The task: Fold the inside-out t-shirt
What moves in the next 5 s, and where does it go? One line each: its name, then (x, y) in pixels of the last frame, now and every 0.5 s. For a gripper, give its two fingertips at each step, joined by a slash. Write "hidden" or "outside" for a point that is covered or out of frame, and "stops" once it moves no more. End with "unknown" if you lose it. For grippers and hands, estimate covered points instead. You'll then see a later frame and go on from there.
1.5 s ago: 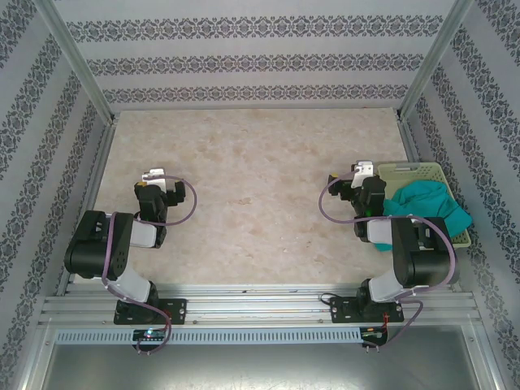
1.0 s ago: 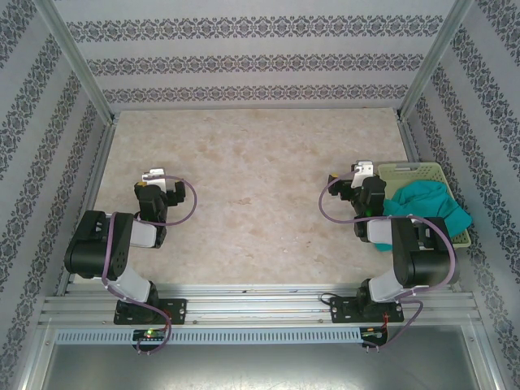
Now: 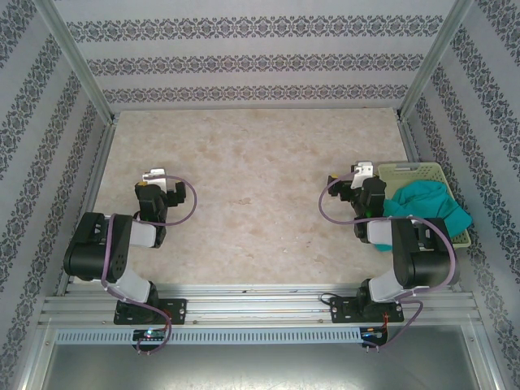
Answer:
teal t-shirt: (413, 214) (413, 214) (413, 214) (413, 214) (413, 214) (413, 209) (355, 188) (297, 167) (244, 210) (242, 210) (241, 205)
robot's left gripper: (148, 182)/(176, 180) (136, 175)/(165, 166) (149, 199)/(173, 186) (160, 205)/(183, 193) (160, 204)/(183, 193) (162, 204)/(185, 193) (165, 205)/(188, 194) (167, 205)/(190, 195) (185, 217)/(209, 210) (204, 202)/(226, 198) (222, 189)/(222, 189)
robot's right gripper: (335, 175)/(362, 174) (346, 155)/(375, 160) (384, 166)/(407, 187) (414, 202)/(430, 227) (406, 207)/(415, 225) (416, 197)/(417, 197) (407, 154)/(407, 155) (295, 144)/(296, 144) (254, 200)/(276, 193) (252, 233)/(272, 228) (263, 229)/(264, 229)

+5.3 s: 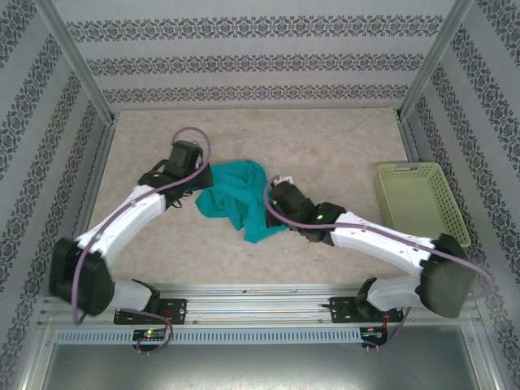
teal t-shirt: (239, 197) (240, 210) (242, 218) (246, 215) (248, 213) (249, 211) (245, 211) (242, 211) (247, 203) (249, 197) (275, 197)
robot's left gripper: (205, 175)/(205, 175) (193, 160)/(193, 160) (182, 198)/(211, 195) (171, 214)/(192, 207) (180, 189)/(180, 188) (139, 166)/(139, 166) (160, 194)/(160, 193) (158, 194)/(158, 194) (138, 185)/(138, 185) (104, 166)/(104, 166) (142, 173)/(142, 172)
robot's right gripper: (270, 207)/(270, 207) (268, 179)/(268, 179) (289, 193)/(289, 193) (296, 195)/(296, 195) (304, 180)/(305, 180) (307, 173)/(311, 172) (285, 213)/(306, 210) (282, 216)/(291, 215) (317, 192)/(317, 192) (344, 155)/(344, 155) (330, 129)/(330, 129)

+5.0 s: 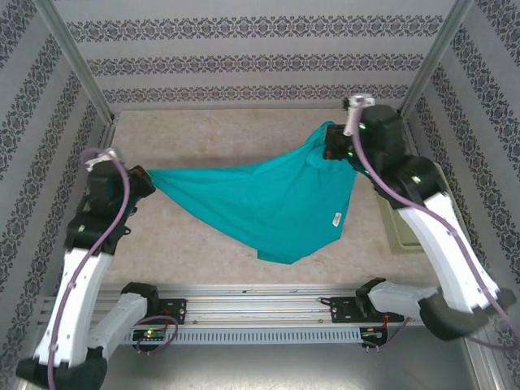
teal t-shirt: (275, 197) (262, 191) (296, 186) (255, 193) (253, 197) (253, 197) (252, 196) (251, 195) (249, 197) (246, 203) (242, 209)
robot's left gripper: (142, 172)/(142, 172) (155, 187)/(155, 187) (181, 198)/(181, 198) (192, 227)/(195, 226) (187, 189)/(214, 182) (214, 150)/(238, 149) (226, 146)/(240, 147) (228, 147)/(228, 147) (205, 160)/(205, 160) (181, 221)/(196, 217) (181, 212)/(194, 208)
robot's right gripper: (331, 129)/(331, 129) (312, 136)/(312, 136) (349, 112)/(349, 112) (229, 122)/(244, 117) (285, 145)/(308, 145) (302, 170)/(322, 175) (300, 182)/(315, 187) (308, 181)/(308, 181) (311, 187)/(311, 187) (296, 222)/(314, 221) (288, 210)/(304, 209)

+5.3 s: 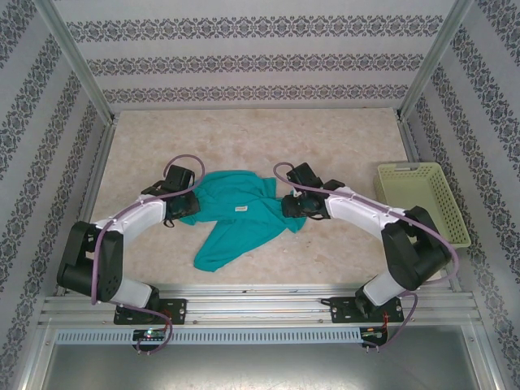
teal t-shirt: (240, 213) (241, 206) (246, 207) (255, 222) (261, 223) (266, 223) (263, 219) (259, 202) (260, 198) (263, 218) (258, 212)
robot's left gripper: (187, 207)/(192, 206) (184, 190)/(184, 190) (160, 162)/(160, 162) (186, 218)/(187, 218) (183, 223)/(199, 218) (196, 234)/(208, 232) (200, 215)/(200, 215) (166, 161)/(166, 161) (114, 145)/(114, 145) (186, 144)/(186, 144) (130, 148)/(130, 148)
robot's right gripper: (287, 209)/(298, 208) (299, 195)/(299, 195) (326, 159)/(326, 159) (329, 210)/(329, 210) (332, 208)/(332, 208) (334, 205)/(334, 205) (335, 199)/(335, 199) (346, 163)/(346, 163) (382, 147)/(382, 147) (324, 152)/(324, 152) (344, 150)/(344, 150)

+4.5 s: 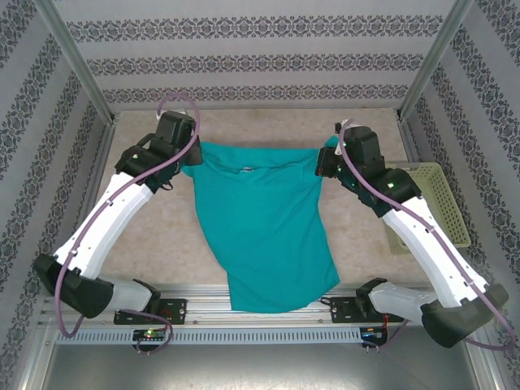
teal t-shirt: (263, 219) (258, 212) (253, 205) (252, 200) (254, 198) (255, 197) (255, 197) (256, 193) stops
robot's left gripper: (187, 145)/(187, 145) (128, 148)/(128, 148) (140, 112)/(140, 112) (190, 129)/(190, 129) (199, 114)/(210, 112) (188, 149)/(214, 146) (201, 224)/(227, 227) (214, 223)/(241, 226) (249, 226)/(271, 247) (249, 239)/(265, 257) (254, 248)/(259, 254)
robot's right gripper: (324, 153)/(324, 153) (345, 151)/(345, 151) (333, 130)/(333, 130) (307, 143)/(307, 143) (307, 123)/(319, 129) (295, 160)/(314, 165) (294, 234)/(313, 237) (294, 205)/(309, 213) (306, 205)/(323, 213) (314, 223)/(333, 233) (311, 226)/(331, 235)

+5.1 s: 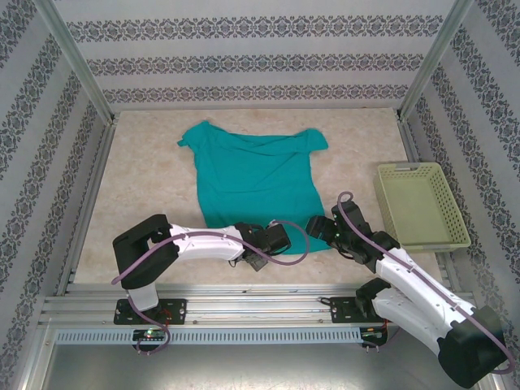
teal t-shirt: (257, 189) (257, 189) (257, 189) (257, 187) (257, 186) (257, 186) (259, 185) (261, 185) (264, 183) (264, 179) (256, 181)
robot's left gripper: (254, 248)/(257, 252) (255, 244)/(256, 245) (257, 238)/(257, 238) (257, 214)/(257, 214) (259, 206)/(259, 206) (259, 195)/(259, 195) (260, 189)/(260, 189) (256, 172)/(256, 172) (257, 163)/(257, 163) (257, 159)/(257, 159) (248, 147)/(248, 147)
robot's right gripper: (311, 226)/(331, 235) (310, 227)/(330, 236) (308, 228)/(329, 236) (282, 231)/(301, 231) (248, 246)/(268, 236) (245, 233)/(265, 222) (245, 213)/(266, 204) (250, 194)/(274, 188) (247, 185)/(272, 183) (246, 182)/(272, 181) (254, 181)/(265, 179)

